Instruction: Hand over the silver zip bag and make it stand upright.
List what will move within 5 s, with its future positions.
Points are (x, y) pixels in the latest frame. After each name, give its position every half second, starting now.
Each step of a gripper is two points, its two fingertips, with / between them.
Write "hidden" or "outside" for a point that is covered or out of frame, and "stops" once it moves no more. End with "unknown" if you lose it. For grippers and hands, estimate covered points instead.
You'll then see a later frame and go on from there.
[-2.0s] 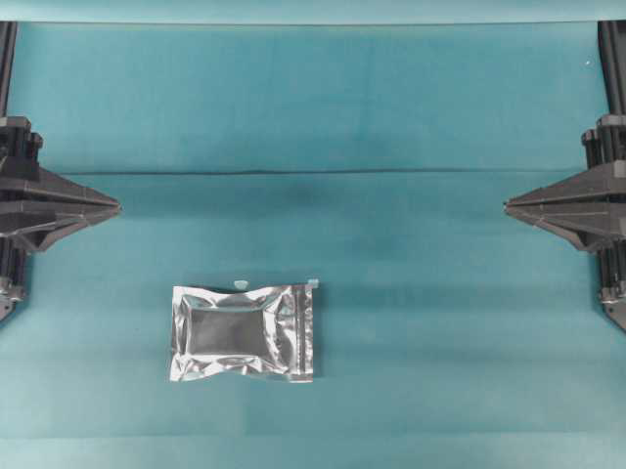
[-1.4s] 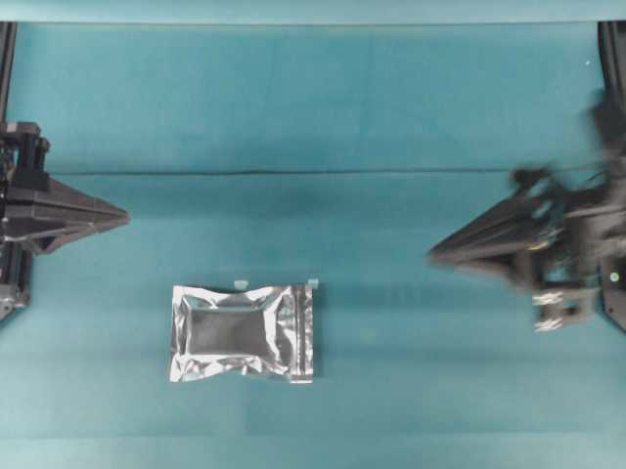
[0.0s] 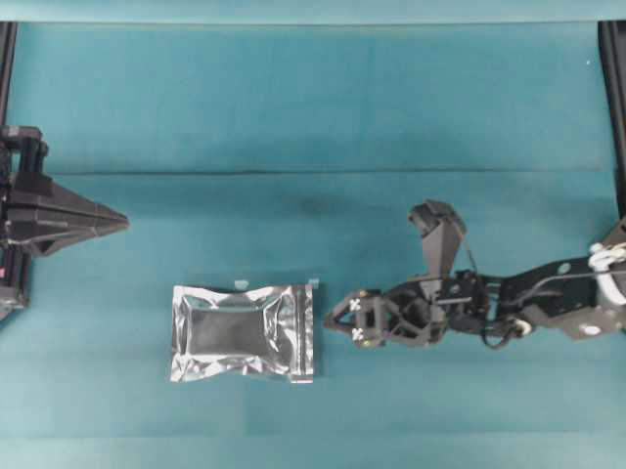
silver zip bag: (243, 333) (243, 333) (243, 333) (244, 333) (252, 329) (267, 321) (309, 294) (323, 262) (327, 256) (328, 263) (326, 262)
left gripper: (128, 220)/(128, 226) (129, 220)/(129, 226) (129, 220)/(129, 226) (129, 220)/(129, 226) (128, 220)/(128, 226) (125, 220)/(125, 226) (115, 222)/(115, 228) (113, 223)/(113, 229) (113, 223)/(113, 229) (115, 223)/(115, 229) (123, 216)/(121, 240)
right gripper: (326, 319)/(324, 324) (296, 328)/(290, 331) (284, 330)/(279, 333) (277, 328)/(275, 332) (280, 317)/(281, 321) (288, 304)/(290, 309) (313, 282)/(313, 287) (324, 251)/(324, 257) (328, 244)/(328, 249) (327, 252)/(327, 258) (325, 255)/(325, 261)

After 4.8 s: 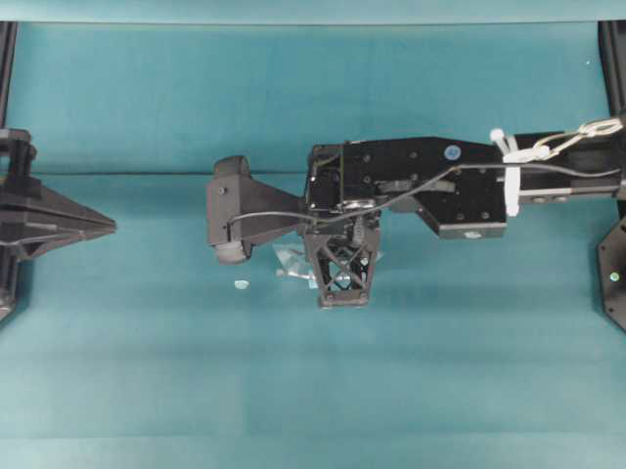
left gripper: (116, 224)/(116, 230) (134, 203)/(129, 257) (183, 210)/(180, 267) (234, 218)/(231, 276) (289, 224)/(288, 281) (321, 228)/(319, 283) (322, 239)/(320, 276) (321, 245)/(319, 271) stops
right gripper: (326, 254)/(326, 260) (324, 256)/(324, 262) (323, 256)/(323, 261) (321, 255)/(321, 261) (321, 255)/(321, 261) (322, 255)/(322, 261) (322, 255)/(322, 261) (321, 250)/(321, 259) (329, 239)/(328, 255) (352, 216)/(348, 251) (375, 193)/(369, 247)

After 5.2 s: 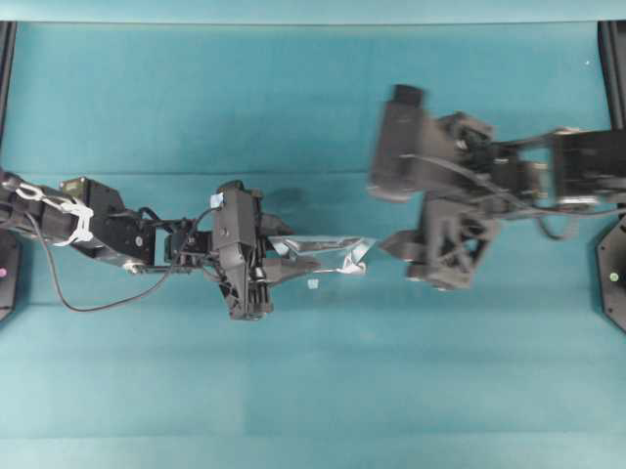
right gripper: (385, 184)/(378, 245) (419, 182)/(411, 243) (439, 184)/(430, 244) (437, 187)/(429, 246) (437, 190)/(429, 249) stops

